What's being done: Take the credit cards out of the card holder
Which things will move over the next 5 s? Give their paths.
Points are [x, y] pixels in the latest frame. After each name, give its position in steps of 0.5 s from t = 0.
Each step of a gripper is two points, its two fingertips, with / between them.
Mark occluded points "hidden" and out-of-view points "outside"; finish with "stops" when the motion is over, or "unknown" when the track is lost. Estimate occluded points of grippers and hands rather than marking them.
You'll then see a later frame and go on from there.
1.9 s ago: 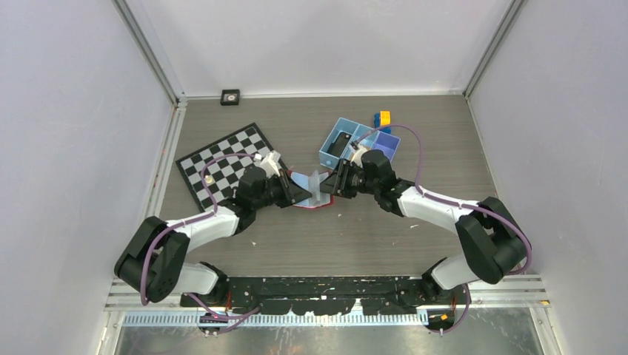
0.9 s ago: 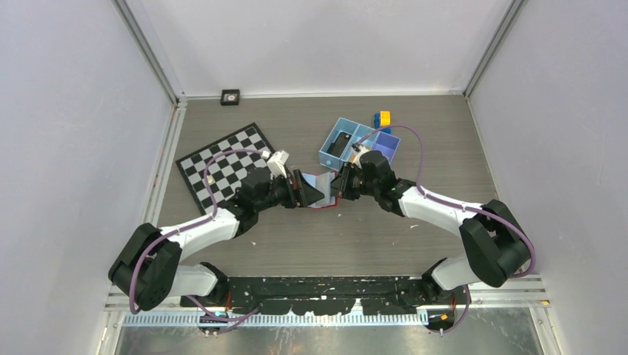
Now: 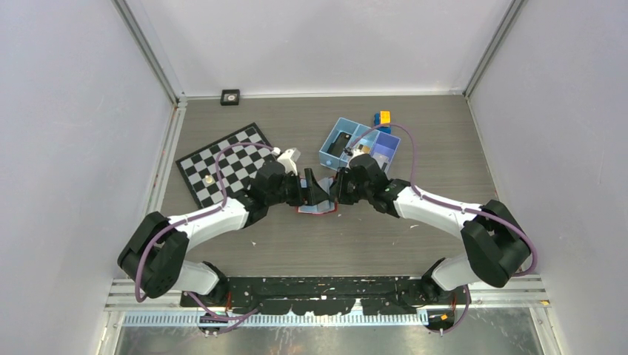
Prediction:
robot's left gripper: [311, 196]/[328, 196] [314, 195]/[322, 195] [313, 191]/[320, 190] [315, 189]/[316, 189] [313, 195]/[314, 195] stops
robot's right gripper: [325, 197]/[326, 197] [328, 198]/[329, 198] [326, 194]/[327, 194] [323, 193]/[326, 195] [313, 192]/[325, 198] [313, 196]/[325, 201] [310, 198]/[320, 200] [316, 193]/[329, 198] [317, 193]/[326, 197] [321, 197]/[326, 199] [321, 197]/[326, 200]

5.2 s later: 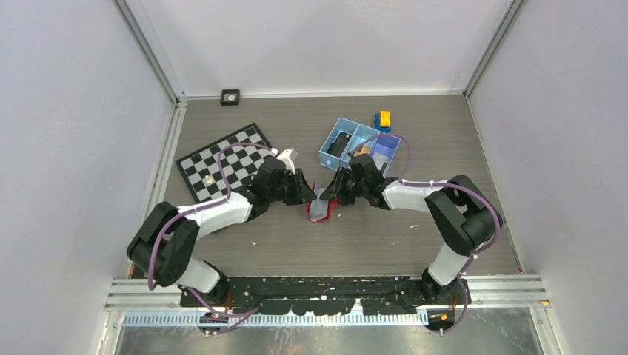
robot's left gripper: [311, 196]/[316, 196] [312, 196]/[315, 196] [314, 195]/[316, 195] [314, 195]/[316, 196] [313, 195]/[314, 196] [317, 195]/[319, 196] [317, 195]/[317, 196] [308, 197]/[308, 198] [305, 194]/[306, 194] [304, 193]/[304, 193] [292, 201]/[304, 199]
robot's right gripper: [321, 197]/[326, 200] [321, 197]/[326, 200] [320, 197]/[327, 200] [326, 200]/[327, 201] [328, 200]/[329, 200] [327, 199]/[328, 199] [327, 199]/[328, 199] [322, 194]/[332, 199] [326, 188]/[339, 195] [318, 199]/[318, 199] [310, 199]/[310, 199]

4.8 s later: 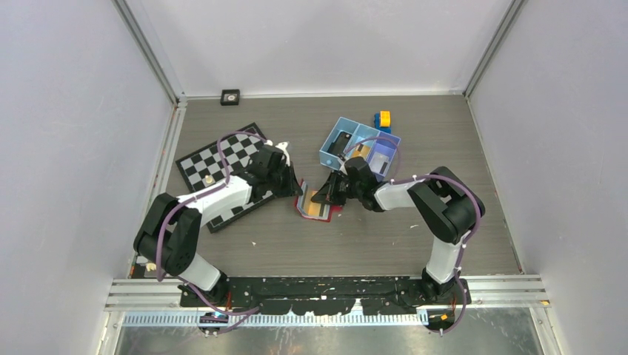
red card holder: [315, 202] [314, 201] [315, 198] [314, 191] [315, 184] [320, 181] [321, 179] [321, 178] [315, 176] [307, 172] [300, 174]
orange credit card: [316, 204] [317, 203] [317, 200] [317, 191] [318, 183] [322, 181] [322, 178] [321, 177] [320, 176] [325, 171] [342, 162]
robot's left gripper: [300, 193]/[301, 193] [299, 203]/[305, 202] [303, 199]/[304, 199] [303, 191]/[304, 190] [305, 186]/[306, 185] [310, 184]/[311, 183] [310, 183]/[311, 181] [308, 180]/[308, 180] [305, 181]/[305, 180] [296, 176]/[297, 175] [288, 178]/[289, 177]
robot's right gripper: [312, 199]/[313, 199] [310, 199]/[310, 199] [316, 194]/[317, 195] [320, 191]/[324, 194] [320, 182]/[325, 186] [317, 180]/[320, 182] [320, 179]/[320, 179] [319, 177]/[319, 177] [319, 178]/[319, 178] [326, 175]/[326, 175] [348, 165]/[348, 165]

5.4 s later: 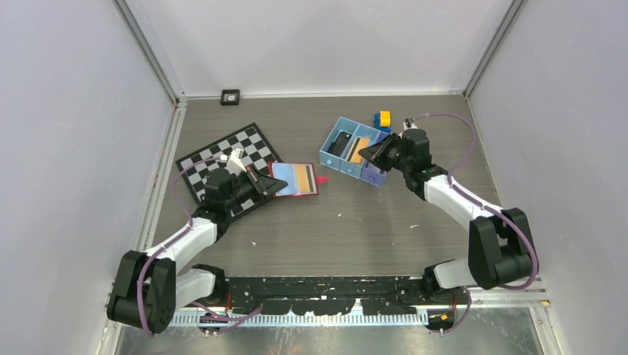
red card holder: [293, 179] [293, 180] [294, 179] [300, 168] [303, 168] [306, 169] [309, 170] [311, 170] [305, 170] [305, 173] [308, 176]
orange credit card: [305, 178] [305, 179] [306, 178] [313, 167] [315, 167] [318, 167] [319, 167] [318, 167] [315, 167] [317, 171] [319, 174]
robot's left gripper: [285, 183]/[285, 183] [285, 184]/[285, 184] [285, 184]/[285, 183] [290, 173]/[290, 172] [294, 170]/[294, 170] [296, 172]/[296, 172] [273, 174]/[283, 169] [285, 188]/[296, 178] [294, 173]/[296, 170] [296, 173]/[296, 173] [298, 175]/[298, 175]
robot's right gripper: [362, 152]/[362, 152] [363, 148]/[363, 148] [360, 144]/[370, 155] [334, 167]/[347, 175] [325, 168]/[333, 171] [328, 165]/[328, 165] [328, 170]/[329, 170] [326, 167]/[327, 168] [323, 167]/[324, 168] [321, 168]/[323, 172] [318, 173]/[319, 173]

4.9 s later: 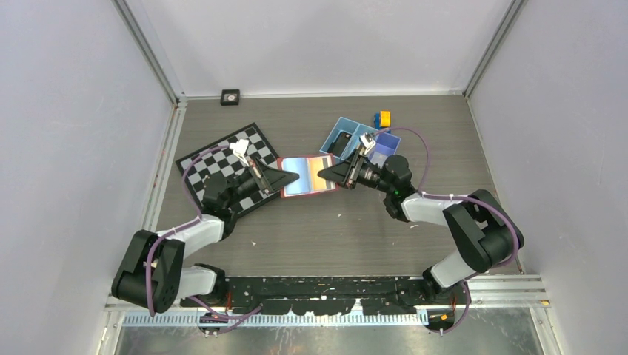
red card holder: [307, 176] [312, 178] [317, 180] [318, 178] [319, 176] [318, 173] [317, 171] [317, 171] [322, 170] stops
orange credit card: [318, 174] [323, 175] [328, 177] [330, 176] [331, 174] [329, 171] [327, 169] stops
robot's left gripper: [298, 175]/[298, 175] [286, 178]/[291, 175] [273, 175]/[280, 173] [298, 172]/[304, 169] [314, 176]/[317, 176] [320, 180]/[322, 178] [323, 176]/[324, 175] [322, 175]/[322, 175] [318, 173]/[318, 173] stops
robot's right gripper: [319, 173]/[319, 174] [320, 176]/[321, 177] [327, 178]/[328, 178] [330, 174]/[330, 174] [329, 174]/[330, 175] [328, 173]/[328, 173] [325, 169]/[326, 170] [327, 167]/[328, 168] [333, 166]/[334, 166] stops

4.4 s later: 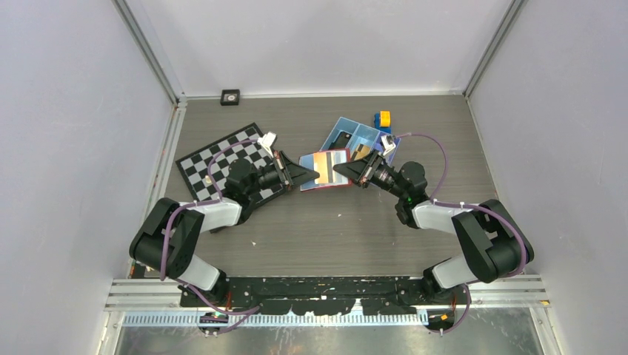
red card holder: [325, 170] [325, 170] [326, 170] [326, 170] [336, 165] [340, 164] [371, 157] [403, 156] [401, 161] [390, 160] [363, 157]
orange credit card: [325, 168] [325, 168] [326, 168] [325, 168] [318, 166] [312, 164] [323, 160] [346, 151] [354, 151] [354, 154] hidden
robot's left gripper: [318, 173]/[318, 173] [317, 173]/[317, 172] [317, 173]/[317, 172] [318, 175]/[318, 174] [312, 171]/[313, 171] [306, 169]/[306, 169] [322, 163]/[322, 162] [342, 159]/[342, 159] [353, 149]/[354, 149] [340, 151]/[354, 151] [312, 173]/[330, 172]
robot's right gripper: [335, 166]/[335, 166] [335, 166]/[335, 166] [335, 166]/[335, 166] [333, 167]/[333, 168] [345, 162]/[345, 163] [348, 162]/[348, 163] [384, 154]/[384, 155] [408, 159]/[408, 159] [406, 160]/[407, 161] [399, 158]/[399, 159] [373, 154]/[373, 154]

